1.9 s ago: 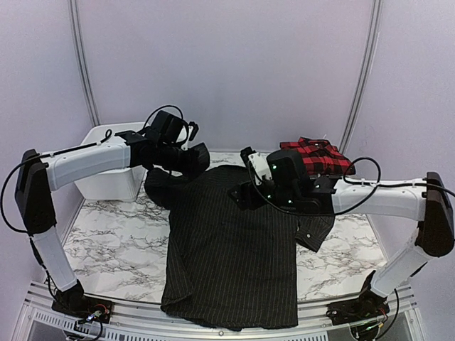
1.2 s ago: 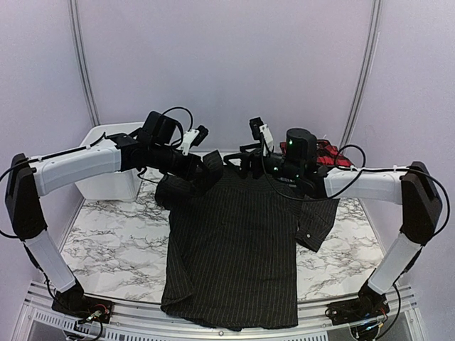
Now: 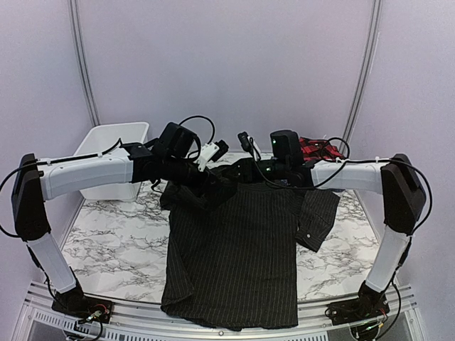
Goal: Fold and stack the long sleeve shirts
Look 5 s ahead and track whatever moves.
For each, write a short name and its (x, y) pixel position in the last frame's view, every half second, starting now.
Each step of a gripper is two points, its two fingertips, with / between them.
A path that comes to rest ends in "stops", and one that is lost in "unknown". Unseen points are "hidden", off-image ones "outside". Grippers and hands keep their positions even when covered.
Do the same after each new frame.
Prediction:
black pinstriped long sleeve shirt: (237, 246) (237, 246) (237, 244) (237, 244) (237, 244) (238, 242) (239, 241) (242, 240) (248, 240) (250, 242) (249, 245)
robot's left gripper: (221, 186)/(221, 186) (207, 202)/(214, 206) (189, 258)/(203, 263) (189, 289)/(205, 296) (188, 290)/(192, 292) (167, 275)/(167, 275) (156, 280)/(156, 280) (178, 292)/(178, 292) (200, 299)/(200, 299) (208, 303)/(208, 303) (205, 290)/(220, 299)
robot's right gripper: (222, 174)/(226, 174) (228, 172)/(228, 172) (229, 153)/(229, 153) (230, 154)/(230, 154) (229, 157)/(229, 157) (227, 115)/(227, 115) (238, 97)/(238, 97) (263, 90)/(263, 90) (292, 92)/(292, 92) (294, 107)/(294, 107) (291, 121)/(291, 121)

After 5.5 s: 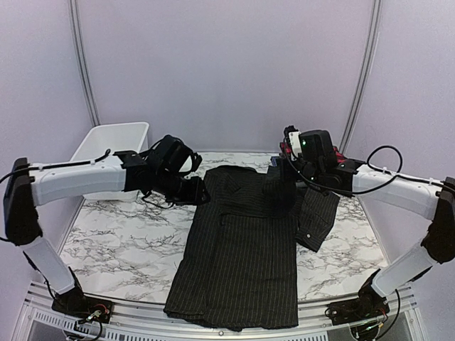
black pinstriped long sleeve shirt: (247, 249) (245, 246) (238, 238) (236, 236) (235, 235) (235, 237) stops
robot's left gripper: (200, 201)/(210, 200) (215, 191)/(222, 189) (213, 178)/(218, 176) (214, 171)/(220, 168) (223, 162)/(225, 161) (227, 170)/(230, 169) (181, 149)/(188, 145) (165, 181)/(173, 178) (160, 209)/(169, 206) (156, 211)/(165, 208) (167, 241)/(176, 241)
robot's right gripper: (282, 163)/(282, 163) (270, 192)/(270, 192) (268, 180)/(268, 180) (276, 142)/(276, 142) (280, 153)/(280, 153) (270, 159)/(270, 159) (204, 205)/(204, 205) (179, 236)/(179, 236) (178, 220)/(178, 220) (168, 228)/(174, 223) (187, 228)/(199, 220)

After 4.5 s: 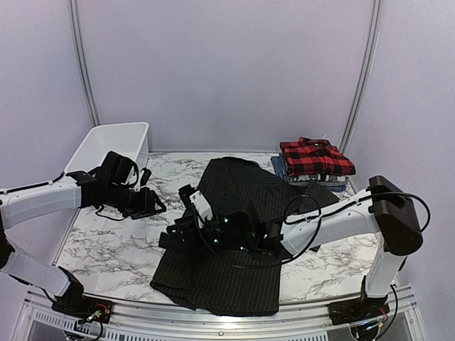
robot's left gripper: (156, 213)/(166, 210) (168, 243)/(177, 242) (177, 229)/(190, 231) (187, 222)/(199, 225) (194, 232)/(195, 232) (190, 270)/(198, 273) (177, 259)/(188, 260) (155, 252)/(171, 249) (157, 259)/(169, 251) (158, 257)/(165, 246) (158, 261)/(164, 250)
robot's right gripper: (168, 230)/(176, 224) (189, 227)/(201, 219) (204, 219)/(216, 214) (222, 217)/(233, 212) (222, 218)/(234, 213) (222, 224)/(233, 219) (220, 233)/(231, 227) (211, 251)/(221, 242) (213, 266)/(222, 256) stops

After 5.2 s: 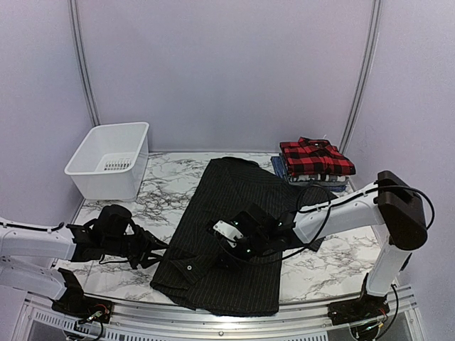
robot's left gripper: (163, 257)/(169, 247) (171, 263)/(176, 254) (180, 259)/(180, 259) (168, 264)/(168, 264) (167, 264)/(167, 264) (164, 265)/(175, 262) (164, 266)/(178, 264) (161, 278)/(178, 279) (168, 287)/(186, 289) (185, 275)/(200, 274) (185, 252)/(197, 250)
robot's right gripper: (216, 265)/(224, 256) (216, 263)/(225, 253) (219, 255)/(229, 246) (232, 234)/(243, 226) (237, 224)/(249, 218) (218, 213)/(230, 208) (222, 205)/(232, 203) (228, 202)/(237, 200) (228, 202)/(237, 200) (228, 202)/(237, 200) (231, 200)/(241, 198)

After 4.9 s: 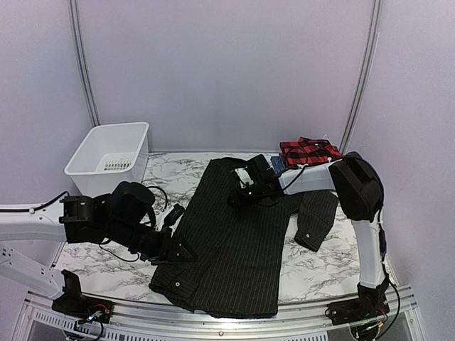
black pinstriped long sleeve shirt: (233, 240) (233, 240) (233, 240) (223, 230) (219, 228) (218, 228) (216, 228) (214, 229) stops
robot's left gripper: (185, 261)/(197, 259) (211, 201)/(221, 198) (217, 196)/(226, 193) (200, 186)/(208, 182) (202, 184)/(212, 180) (209, 168)/(219, 164) (225, 193)/(237, 192) (223, 198)/(239, 199) (224, 197)/(240, 200) (228, 196)/(228, 196) (225, 204)/(225, 204)
robot's right gripper: (229, 202)/(238, 200) (251, 179)/(262, 177) (275, 188)/(286, 186) (290, 212)/(305, 209) (289, 235)/(307, 231) (298, 232)/(298, 232) (263, 199)/(263, 199) (232, 191)/(232, 191) (227, 186)/(227, 186) (233, 174)/(243, 176) (242, 209)/(256, 198)

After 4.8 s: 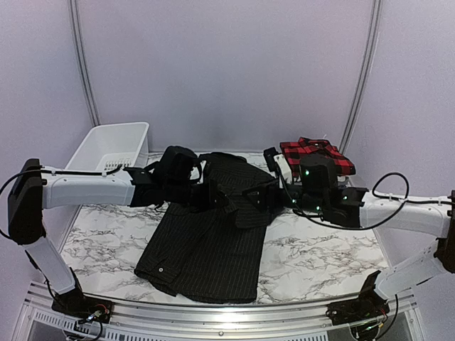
black pinstriped long sleeve shirt: (213, 230) (212, 230) (212, 230) (212, 230) (212, 230) (212, 230) (212, 230) (212, 230) (212, 226) (212, 220) (212, 220)
robot's left gripper: (227, 202)/(227, 202) (231, 198)/(231, 198) (232, 199)/(233, 196) (217, 187)/(229, 180) (200, 181)/(211, 197) (211, 186)/(216, 212) (220, 183)/(224, 210) (227, 196)/(228, 211) (228, 203)/(228, 203) (213, 136)/(213, 136) (181, 128)/(181, 128)
robot's right gripper: (243, 193)/(257, 187) (237, 213)/(252, 197) (235, 199)/(238, 197) (234, 205)/(234, 205) (229, 204)/(229, 204) (230, 206)/(230, 206) (232, 207)/(232, 207) (234, 205)/(234, 205) (237, 200)/(240, 196) (270, 171)/(288, 165) (277, 183)/(293, 180)

